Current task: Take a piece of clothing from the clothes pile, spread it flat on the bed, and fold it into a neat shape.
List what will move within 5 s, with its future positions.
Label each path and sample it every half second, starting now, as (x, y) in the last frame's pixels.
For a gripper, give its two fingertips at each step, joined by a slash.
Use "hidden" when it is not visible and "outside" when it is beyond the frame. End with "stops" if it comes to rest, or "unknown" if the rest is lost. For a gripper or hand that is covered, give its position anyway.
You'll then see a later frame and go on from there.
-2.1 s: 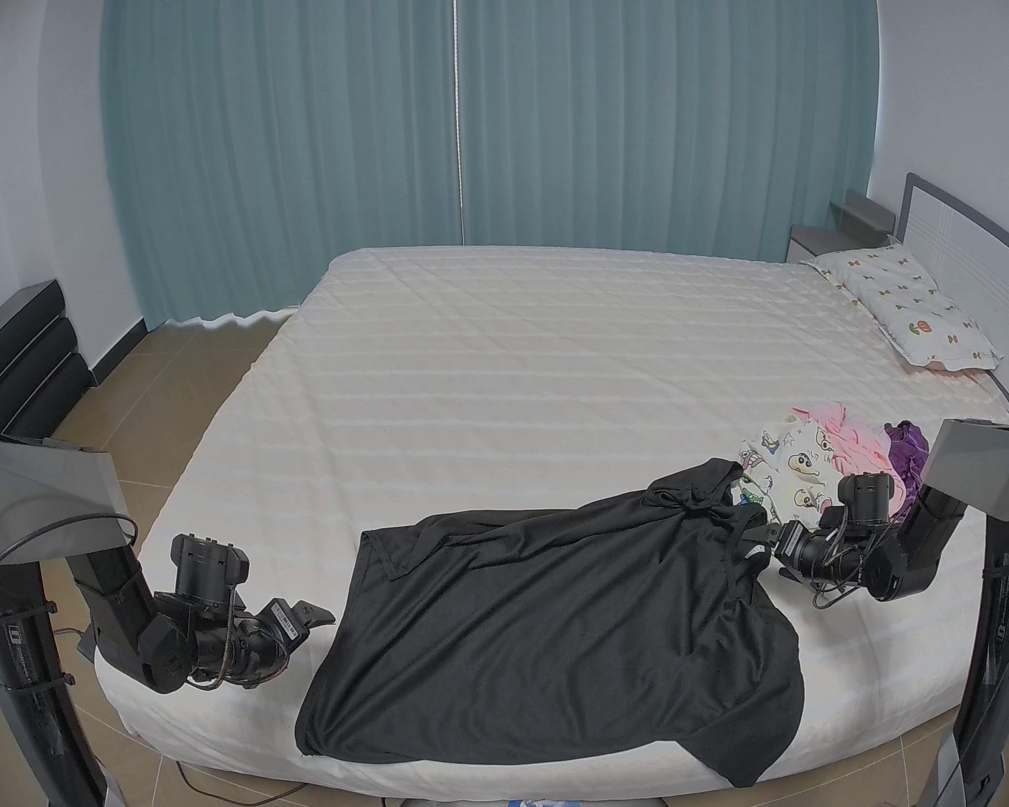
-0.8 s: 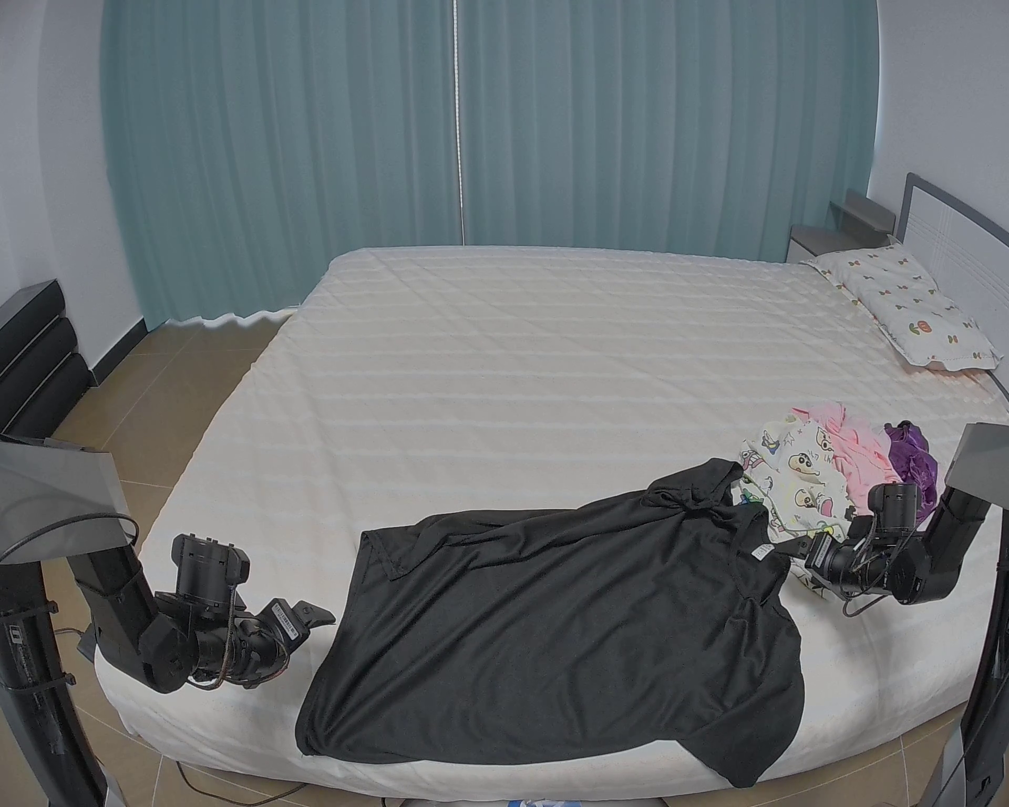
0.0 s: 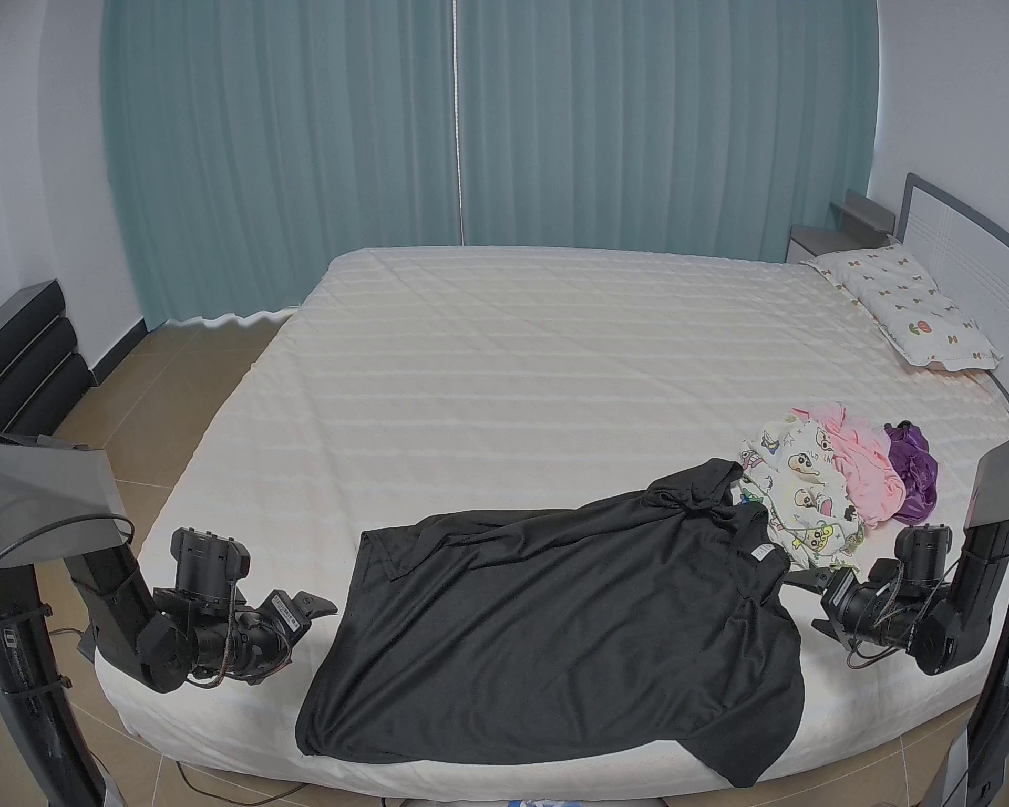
black T-shirt: (575, 634) (575, 634) (574, 624) (573, 614) (572, 608) (572, 606) (572, 605) (572, 604) (571, 603) (566, 599) (558, 592)
robot's left gripper: (291, 657)/(335, 609) (295, 658)/(336, 606) (304, 627)/(347, 575) (314, 642)/(359, 593) (314, 638)/(359, 588) (328, 550)/(373, 499) (372, 535)/(418, 489) (385, 547)/(434, 506) (404, 526)/(411, 520) (368, 462)/(371, 460) (348, 453)/(350, 450)
robot's right gripper: (790, 572)/(816, 616) (804, 549)/(826, 595) (806, 549)/(824, 599) (805, 553)/(823, 602) (804, 553)/(823, 602) (803, 554)/(822, 603) (801, 556)/(820, 605) (799, 557)/(818, 605) stops

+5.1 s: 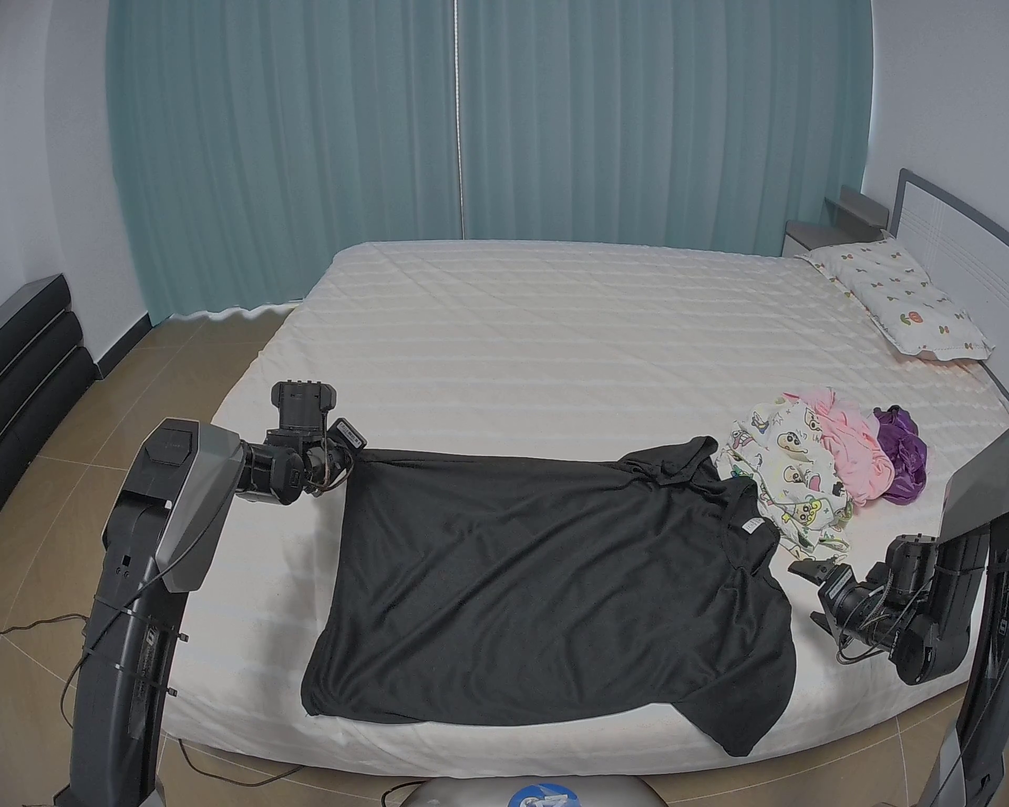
black T-shirt: (557, 591) (551, 591) (546, 591) (542, 591) (542, 591) (542, 591) (542, 591) (542, 591) (541, 592) (536, 595) (533, 595)
robot's left gripper: (341, 453)/(343, 451) (316, 446)/(318, 444) (299, 449)/(318, 425) (298, 489)/(334, 443) (293, 570)/(334, 525) (283, 708)/(337, 681) (289, 694)/(347, 674) (307, 696)/(343, 683) (312, 702)/(315, 701) (285, 714)/(289, 713) (280, 714)/(284, 713)
robot's right gripper: (795, 564)/(815, 610) (794, 565)/(814, 612) (793, 566)/(814, 613) (791, 567)/(812, 614) (790, 568)/(811, 614) (788, 570)/(809, 616) (784, 572)/(806, 618) (784, 572)/(806, 618) (784, 573)/(806, 618) (785, 574)/(807, 619) (761, 603)/(796, 638)

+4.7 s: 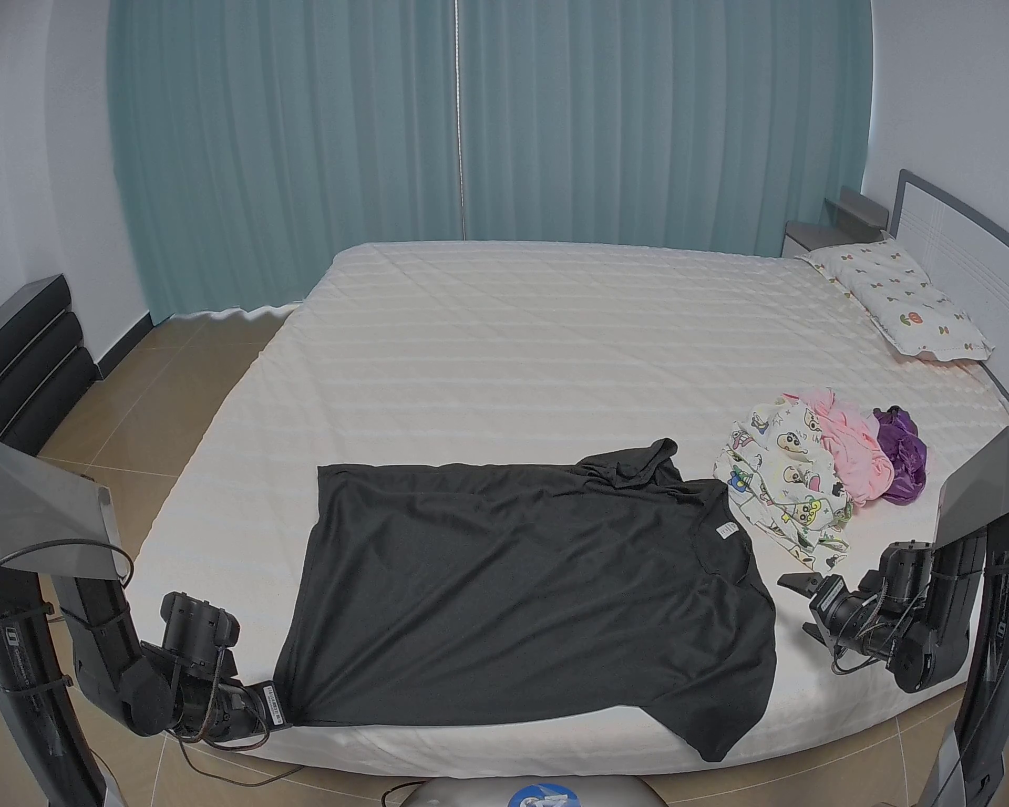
black T-shirt: (533, 596) (533, 595) (533, 594) (535, 595) (533, 600) (533, 600) (533, 605) (532, 615) stops
robot's left gripper: (282, 717)/(285, 716) (280, 712)/(283, 711) (279, 710)/(283, 709) (277, 710)/(281, 709) (271, 713)/(275, 712) (252, 708)/(310, 690) (268, 672)/(310, 629) (274, 665)/(311, 614) (275, 668)/(312, 618) (273, 675)/(311, 625) (273, 678)/(311, 628)
robot's right gripper: (783, 578)/(807, 622) (746, 611)/(784, 642) (739, 613)/(768, 635) (772, 662)/(775, 663) (778, 667)/(782, 668) (765, 571)/(797, 609) (685, 488)/(723, 533) (646, 461)/(684, 505) (631, 458)/(668, 501) (613, 448)/(649, 489) (615, 445)/(651, 488)

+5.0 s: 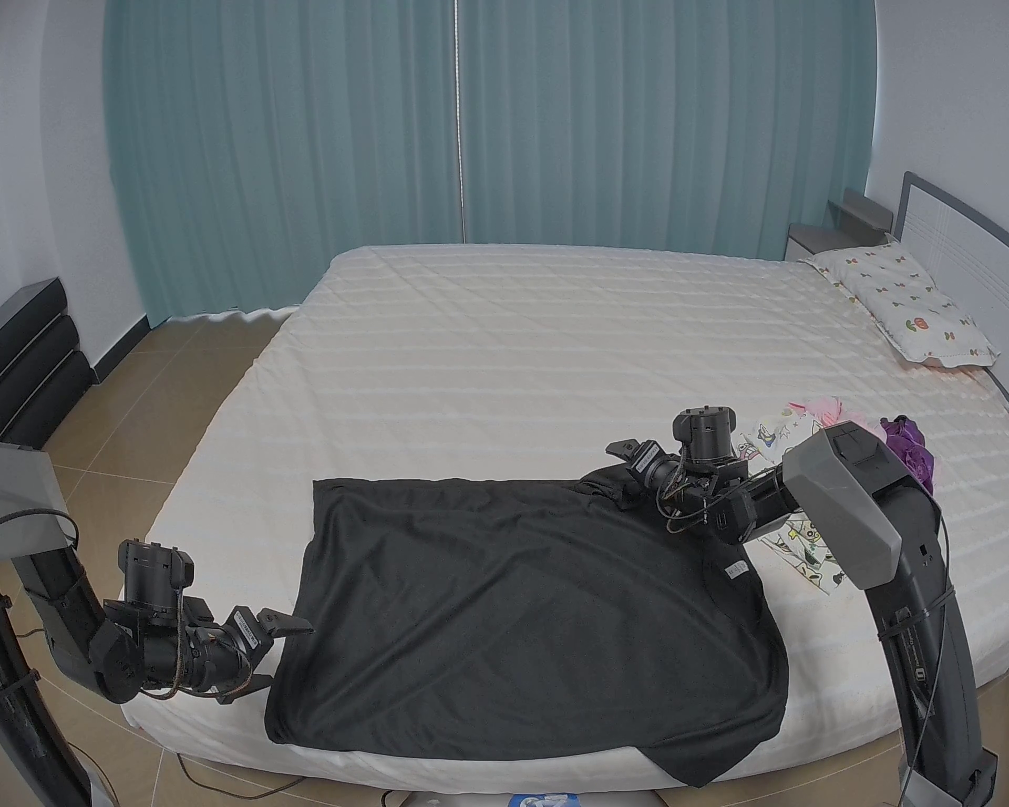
black T-shirt: (531, 619) (531, 619) (531, 617) (531, 614) (531, 613) (531, 613) (531, 613) (532, 613) (532, 612) (533, 602) (533, 575)
robot's left gripper: (273, 678)/(311, 628) (273, 678)/(311, 628) (273, 678)/(310, 628) (273, 679)/(310, 629) (272, 677)/(309, 628) (273, 679)/(310, 630) (273, 679)/(310, 630) (273, 679)/(310, 630) (273, 681)/(310, 632) (273, 688)/(311, 641) (260, 692)/(304, 652)
robot's right gripper: (615, 445)/(651, 488) (619, 470)/(658, 513) (607, 437)/(642, 479) (635, 342)/(659, 387) (621, 417)/(653, 462) (604, 444)/(640, 488) (585, 438)/(619, 480) (589, 363)/(621, 401) (631, 392)/(666, 433) (681, 457)/(722, 498) (744, 556)/(779, 592)

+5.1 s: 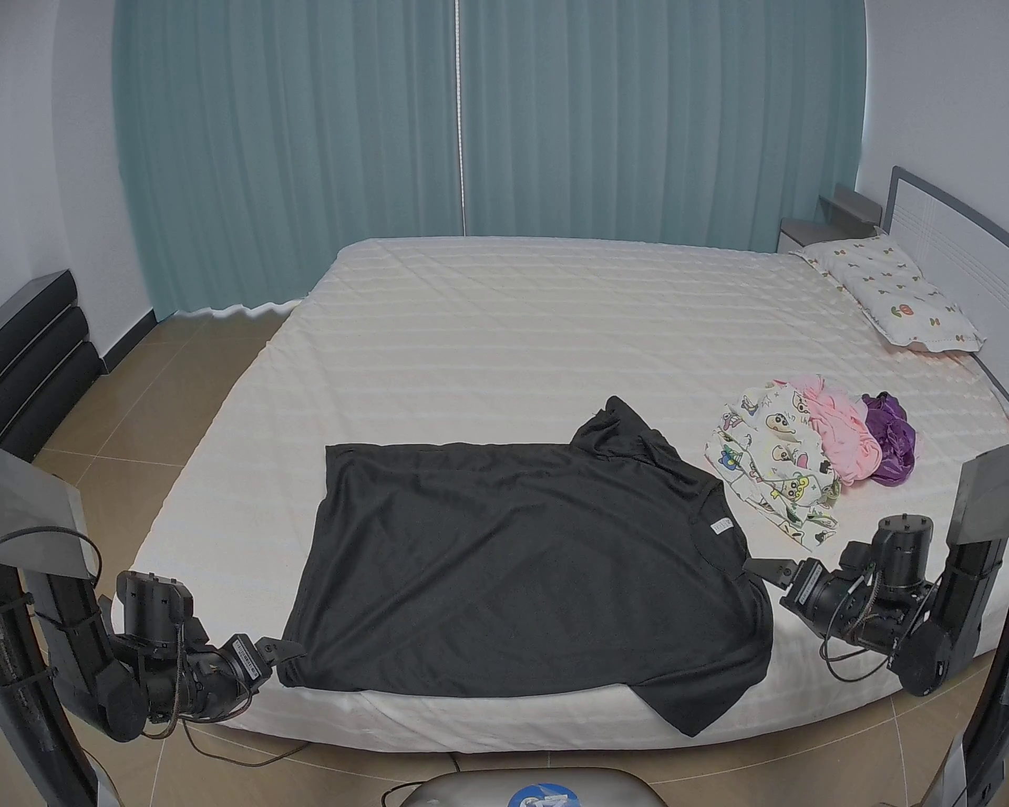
black T-shirt: (533, 569) (533, 569) (533, 569) (533, 569) (533, 567) (536, 566) (536, 560) (537, 552) (537, 544) stops
robot's left gripper: (256, 686)/(302, 649) (271, 688)/(328, 674) (278, 677)/(336, 663) (298, 666)/(304, 664) (295, 643)/(298, 641) (292, 601)/(294, 598) (282, 592)/(284, 589) (278, 591)/(280, 588) (271, 581)/(273, 578) (279, 585)/(280, 582) (280, 588)/(282, 584)
robot's right gripper: (751, 564)/(785, 599) (752, 606)/(787, 638) (757, 603)/(789, 638) (756, 604)/(789, 639) (754, 607)/(787, 641) (737, 605)/(774, 631) (741, 599)/(778, 622) (765, 587)/(767, 588) (758, 534)/(760, 535) (749, 503)/(787, 528) (744, 603)/(783, 627)

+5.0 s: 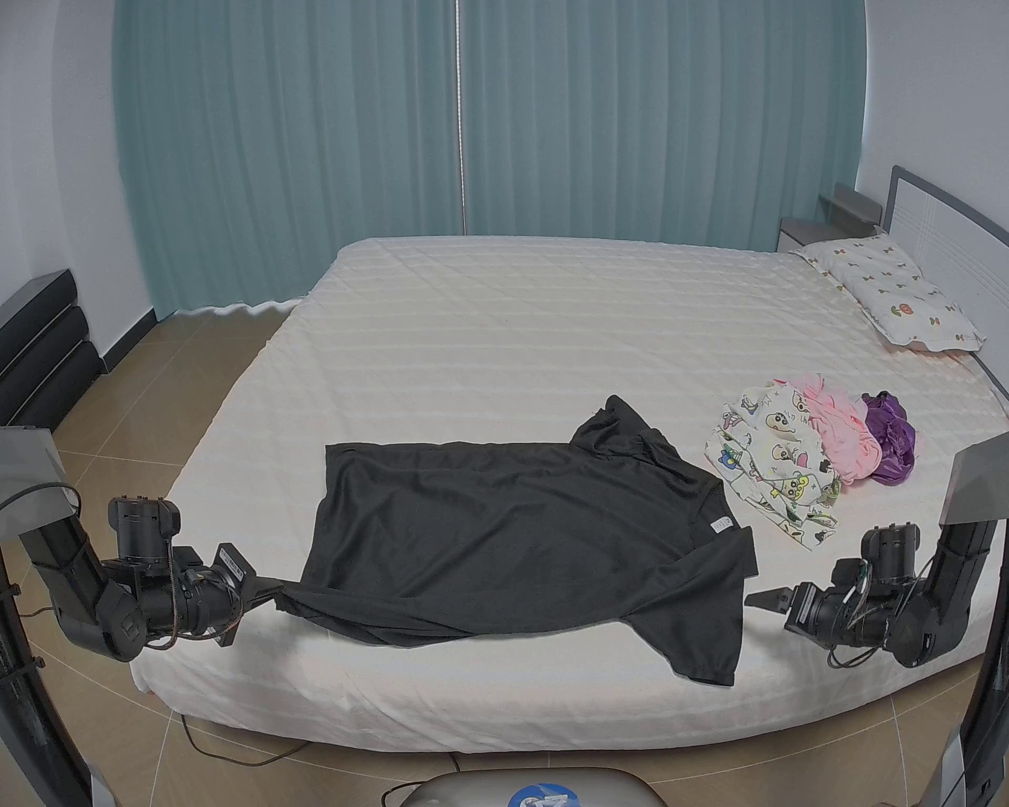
black T-shirt: (534, 542) (534, 542) (534, 542) (534, 542) (535, 542) (538, 542) (538, 539) (539, 539) (543, 562) (545, 578) (544, 567)
robot's left gripper: (280, 588)/(282, 584) (281, 589)/(282, 586) (281, 589)/(282, 586) (281, 589)/(282, 586) (281, 590)/(282, 586) (277, 586)/(278, 583) (259, 573)/(261, 570) (250, 591)/(252, 587) (245, 629)/(247, 626) (244, 679)/(247, 677) (243, 650)/(245, 647)
robot's right gripper: (744, 603)/(783, 627) (703, 646)/(750, 663) (702, 620)/(747, 638) (710, 586)/(752, 607) (725, 596)/(731, 599) (768, 589)/(770, 591) (793, 590)/(794, 591) (813, 593)/(814, 595) (816, 634)/(817, 635) (823, 662)/(824, 663) (827, 619)/(829, 620)

